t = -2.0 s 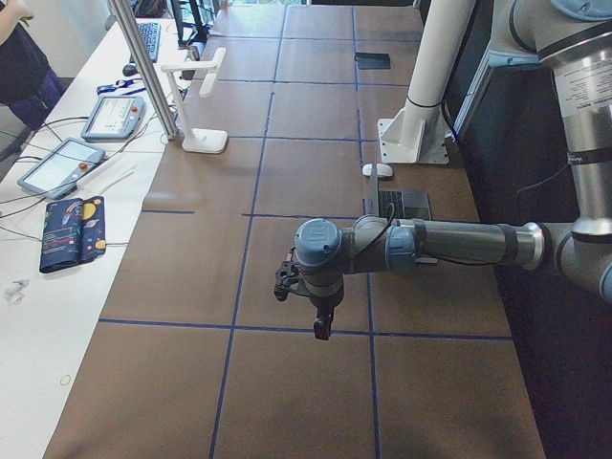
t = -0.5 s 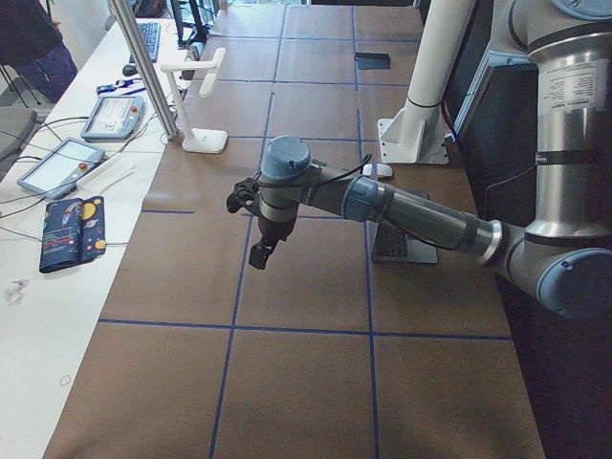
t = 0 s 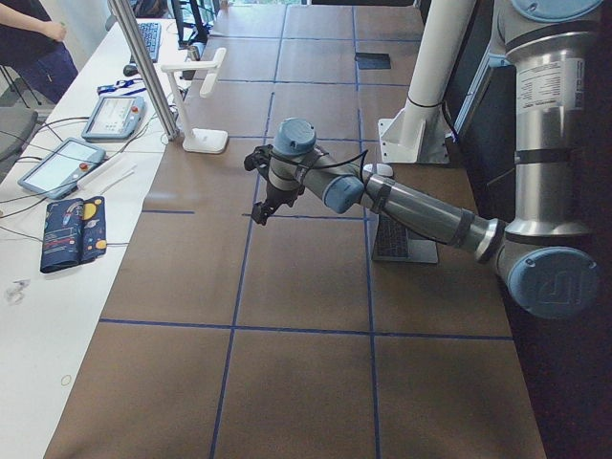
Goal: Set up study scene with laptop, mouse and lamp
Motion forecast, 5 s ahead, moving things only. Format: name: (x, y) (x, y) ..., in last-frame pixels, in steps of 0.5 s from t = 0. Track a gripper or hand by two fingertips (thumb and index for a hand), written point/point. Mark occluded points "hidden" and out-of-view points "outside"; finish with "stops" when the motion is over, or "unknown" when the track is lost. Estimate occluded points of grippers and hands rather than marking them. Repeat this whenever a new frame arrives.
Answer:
grey laptop: (400, 219) (400, 219) (400, 219) (400, 219) (400, 219) (400, 219) (389, 214) (372, 207) (356, 199) (328, 188) (296, 175)
hand on the left: (63, 28)/(65, 34) (65, 50)/(66, 56) (62, 54)/(63, 61) (59, 59)/(60, 66) (56, 63)/(56, 71) (31, 62)/(31, 69) outside outside outside outside outside
hand on the right: outside (65, 36)/(67, 42) (64, 37)/(66, 43) (64, 38)/(64, 44) (63, 38)/(63, 45) (67, 44)/(67, 51) (67, 50)/(68, 57) (65, 55)/(67, 63) (63, 61)/(66, 69) (64, 67)/(68, 75) (68, 74)/(71, 80)
robot's left gripper: (262, 226)/(287, 209) (298, 176)/(322, 163) (334, 170)/(362, 164) (355, 181)/(383, 177) (364, 186)/(390, 181) (366, 188)/(387, 184) (373, 185)/(375, 185) (362, 178)/(363, 178) (335, 160)/(337, 160) (300, 142)/(301, 142) (266, 130)/(267, 130)

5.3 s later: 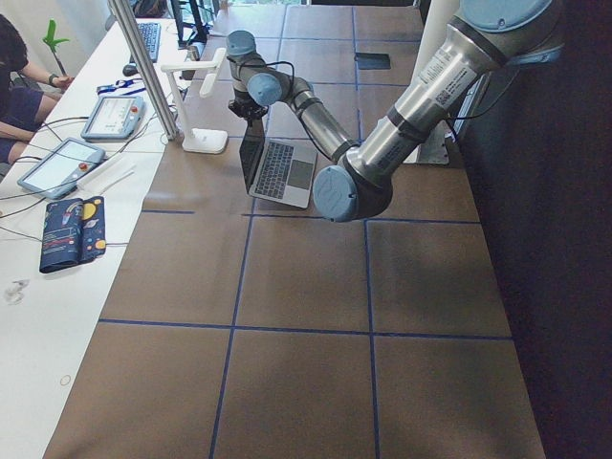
grey laptop: (274, 166) (267, 163) (260, 160) stops
hand on the right: (70, 78)/(73, 84) (65, 86)/(67, 92) (59, 94)/(61, 99) stops
robot's left gripper: (249, 125)/(250, 125) (236, 125)/(237, 125) (231, 126)/(236, 126) (216, 124)/(236, 125) (206, 158)/(234, 153) (215, 212)/(240, 198) (235, 255)/(252, 232) (245, 251)/(259, 226) (248, 245)/(262, 220) (251, 241)/(264, 216) (251, 240)/(264, 215)
robot's right gripper: (331, 3)/outside (331, 3)/outside (332, 3)/outside (332, 3)/outside (328, 1)/outside (327, 1)/outside (328, 4)/outside (338, 17)/(338, 12) (344, 31)/(345, 26) (353, 41)/(353, 35) (357, 52)/(357, 46)

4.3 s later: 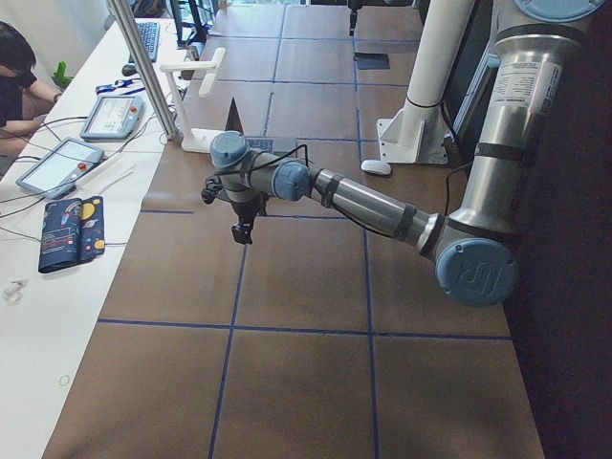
black mouse pad: (372, 60) (372, 60) (372, 60) (371, 61) (371, 63) (370, 65) (349, 74) (323, 87) (297, 103) (270, 120) (269, 121)
robot's right gripper: (351, 38)/(351, 33) (356, 48)/(356, 42) (360, 57)/(359, 51) (361, 59)/(361, 54) (361, 58)/(361, 58) (357, 59)/(357, 59) (338, 62)/(338, 62) (313, 79)/(313, 79) (280, 103)/(280, 103) (259, 108)/(259, 108) (255, 109)/(257, 107)

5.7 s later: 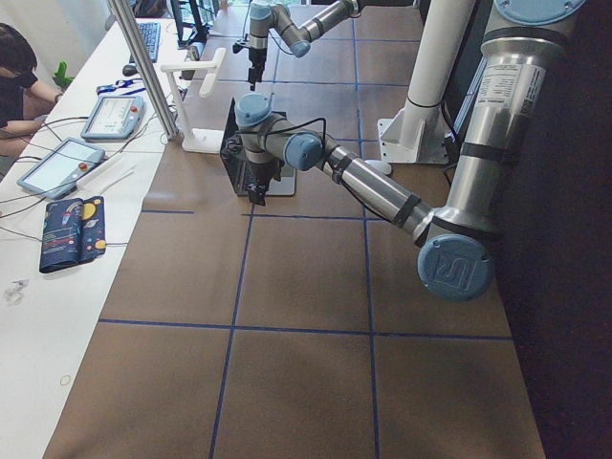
hand on the left: (41, 120)/(44, 124) (40, 120)/(43, 124) (39, 120)/(42, 123) (35, 119)/(37, 123) (28, 117)/(30, 123) (21, 116)/(23, 123) (24, 114)/(28, 120) (33, 112)/(38, 117) stops
hand on the right: (58, 97)/(59, 101) (58, 97)/(58, 101) (57, 97)/(58, 101) (54, 98)/(56, 103) (50, 101)/(53, 107) (46, 104)/(51, 110) (45, 107)/(49, 112) stops
robot's left gripper: (264, 204)/(278, 181) (296, 181)/(308, 162) (330, 169)/(339, 152) (362, 172)/(369, 156) (385, 175)/(391, 159) (386, 172)/(391, 155) (380, 172)/(385, 156) (378, 175)/(383, 159) (377, 176)/(383, 161) stops
robot's right gripper: (253, 92)/(259, 84) (262, 60)/(264, 51) (290, 24)/(287, 14) outside outside stops

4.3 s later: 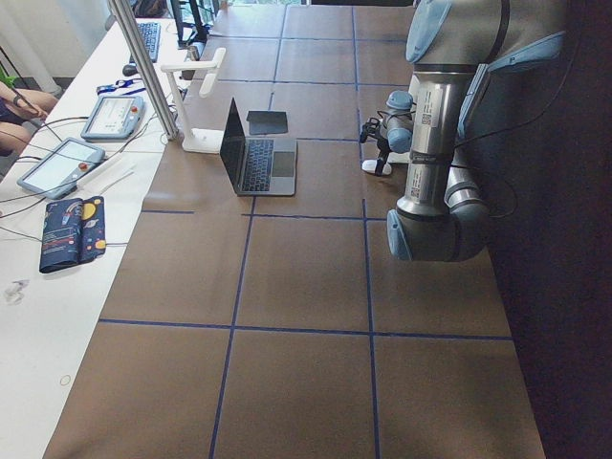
white computer mouse: (377, 167) (372, 164) (368, 162) (357, 154) (332, 138) (312, 127) (294, 119) (276, 110) (269, 111) (269, 116) (269, 117)
hand on the left: (33, 111)/(38, 116) (32, 111)/(37, 117) (31, 112)/(36, 118) (30, 112)/(35, 119) (30, 113)/(35, 119) (31, 115)/(37, 120) (34, 117)/(39, 123) (36, 120)/(40, 125) (35, 122)/(39, 128) (33, 123)/(37, 129) (30, 120)/(34, 126)
hand on the right: (42, 111)/(46, 117) (42, 110)/(46, 116) (42, 109)/(46, 116) (42, 109)/(46, 116) (42, 111)/(45, 117) (42, 112)/(44, 118) (41, 113)/(44, 119) (40, 114)/(43, 120) (34, 107)/(36, 115) (25, 97)/(26, 106) (22, 91)/(23, 100)
robot's left gripper: (377, 175)/(383, 160) (377, 176)/(382, 163) (377, 174)/(380, 164) (358, 163)/(361, 152) (335, 147)/(337, 136) (315, 132)/(317, 121) (294, 117)/(294, 107) (277, 115)/(276, 105) (273, 117)/(273, 107) (273, 118)/(273, 106) (273, 114)/(275, 99)

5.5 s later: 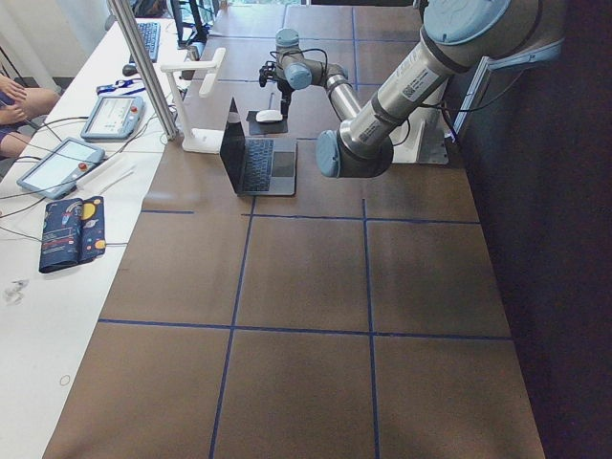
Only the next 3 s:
hand on the left: (20, 108)/(26, 116) (20, 97)/(26, 104) stops
robot's left gripper: (285, 119)/(288, 103) (285, 143)/(294, 126) (265, 186)/(279, 167) (262, 254)/(278, 229) (289, 308)/(301, 278) (307, 330)/(315, 298) (307, 329)/(315, 297)

